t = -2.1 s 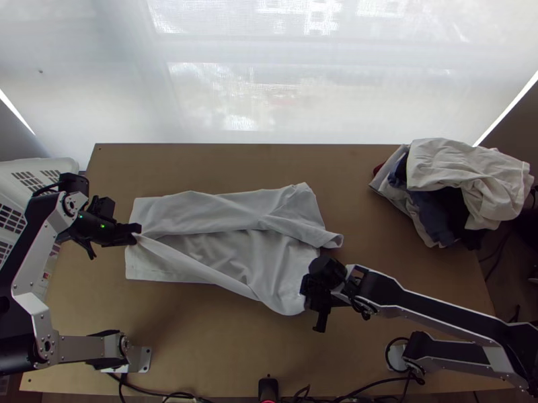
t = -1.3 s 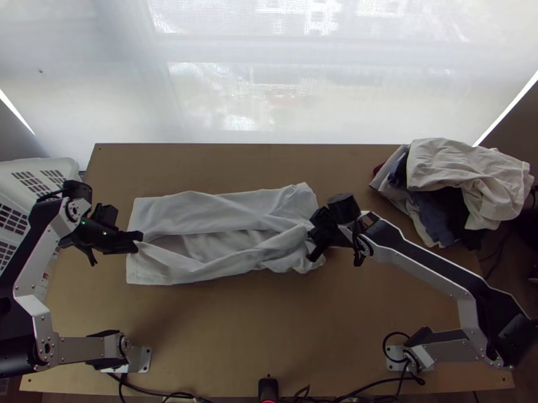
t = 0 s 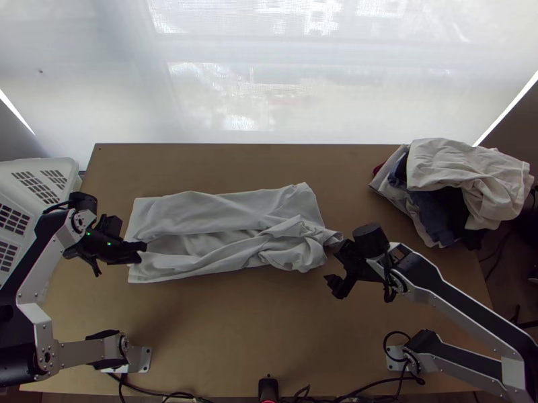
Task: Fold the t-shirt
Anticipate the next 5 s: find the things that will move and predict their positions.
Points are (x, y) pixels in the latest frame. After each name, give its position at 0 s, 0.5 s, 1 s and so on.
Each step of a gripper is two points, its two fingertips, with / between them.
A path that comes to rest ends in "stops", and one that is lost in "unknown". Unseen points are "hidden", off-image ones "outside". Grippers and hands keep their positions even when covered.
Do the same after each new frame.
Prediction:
light grey t-shirt: (229, 233) (229, 233) (229, 233) (231, 235) (234, 238) (233, 236) (229, 232) (227, 227) (229, 221) stops
robot's left gripper: (140, 262)/(140, 262) (140, 263)/(140, 263) (140, 264)/(140, 264) (132, 269)/(132, 269) (124, 287)/(124, 287) (109, 274)/(109, 274) (110, 246)/(110, 246) (121, 218)/(121, 218) (122, 193)/(122, 193) (134, 194)/(134, 194) (143, 197)/(143, 197)
robot's right gripper: (322, 279)/(338, 255) (313, 267)/(325, 250) (315, 252)/(316, 252) (330, 261)/(330, 261) (339, 272)/(340, 271) (342, 264)/(343, 264) (332, 235)/(332, 235) (329, 200)/(329, 199) (325, 176)/(325, 176) (320, 174)/(320, 174) (318, 180)/(318, 180)

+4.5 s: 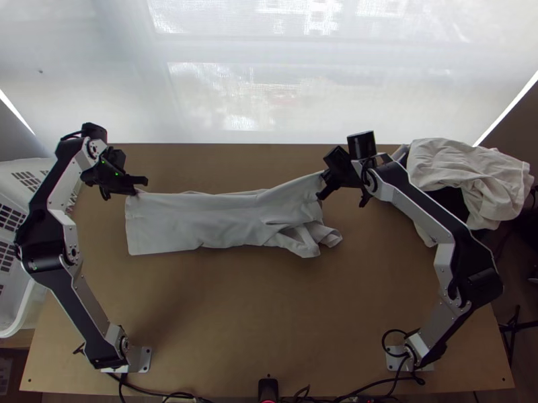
robot's left gripper: (134, 194)/(134, 194) (143, 197)/(143, 197) (138, 195)/(142, 195) (116, 209)/(139, 208) (121, 222)/(145, 219) (126, 224)/(149, 221) (136, 226)/(152, 224) (146, 220)/(147, 220) (149, 209)/(151, 208) (133, 226)/(149, 223) (134, 231)/(151, 228)
robot's right gripper: (320, 174)/(320, 174) (318, 180)/(318, 180) (321, 177)/(321, 176) (311, 182)/(331, 166) (275, 211)/(293, 187) (263, 234)/(277, 210) (265, 239)/(278, 216) stops

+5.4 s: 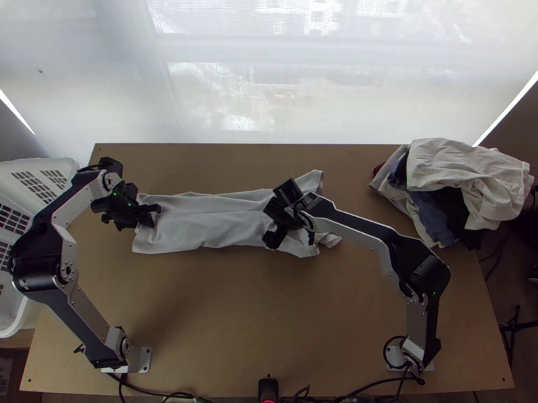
light grey t-shirt: (235, 219) (238, 217) (242, 211) (251, 208) (264, 210) (274, 211) (280, 215) stops
robot's left gripper: (151, 232)/(158, 230) (157, 211)/(159, 210) (169, 181)/(171, 180) (197, 174)/(200, 174) (228, 180)/(230, 181) (271, 186)/(274, 187) (296, 205)/(298, 206) (288, 201)/(307, 208) (240, 203)/(260, 209) (231, 219)/(250, 225) (229, 216)/(248, 223)
robot's right gripper: (262, 240)/(276, 218) (262, 240)/(276, 218) (262, 241)/(276, 219) (263, 239)/(277, 216) (283, 212)/(303, 189) (322, 208)/(346, 189) (331, 208)/(356, 190) (328, 209)/(353, 191) (286, 210)/(306, 189) (290, 238)/(308, 219) (293, 232)/(312, 213)

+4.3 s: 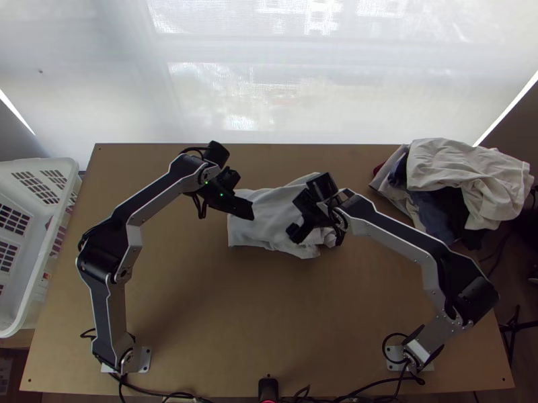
light grey t-shirt: (281, 217) (281, 217) (281, 217) (281, 217) (281, 217) (289, 208) (301, 193) (314, 179) (430, 118) (523, 104) (513, 130)
robot's left gripper: (234, 214)/(253, 221) (229, 221)/(248, 227) (231, 209)/(251, 216) (235, 212)/(255, 218) (237, 214)/(257, 221) (237, 215)/(256, 222) (228, 207)/(248, 213) (177, 185)/(200, 185) (147, 211)/(170, 207) (140, 230)/(163, 226) (127, 236)/(150, 230)
robot's right gripper: (285, 231)/(303, 210) (294, 241)/(312, 222) (289, 230)/(306, 205) (277, 253)/(286, 224) (273, 252)/(281, 224) (277, 230)/(281, 219) (282, 212)/(284, 208) (320, 171)/(323, 167) (443, 96)/(450, 93) outside (522, 120)/(529, 120)

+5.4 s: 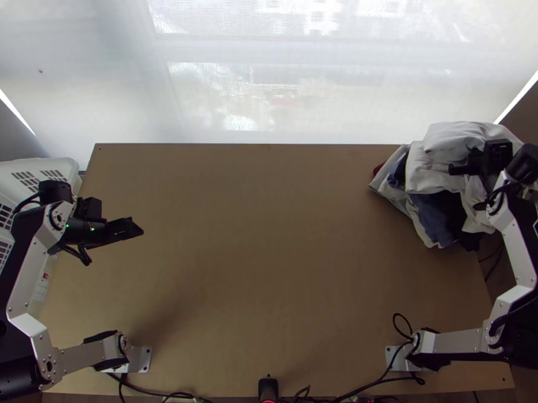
light grey t-shirt: (477, 150) (472, 158) (472, 156) (472, 159) (472, 166) (472, 172) stops
robot's left gripper: (121, 239)/(144, 233) (122, 239)/(146, 233) (126, 244)/(149, 238) (141, 264)/(164, 259) (142, 270)/(165, 265) (139, 265)/(163, 262) (129, 244)/(155, 243) (103, 234)/(136, 238) (107, 256)/(138, 256) (108, 260)/(139, 258) unknown
robot's right gripper: (474, 144)/(479, 143) (452, 170)/(478, 168) (480, 143)/(524, 145) (456, 107)/(492, 112) (430, 164)/(460, 169) (428, 177)/(458, 183) (441, 134)/(479, 138) (396, 197)/(436, 192) (398, 240)/(435, 241) (396, 248)/(425, 256) unknown

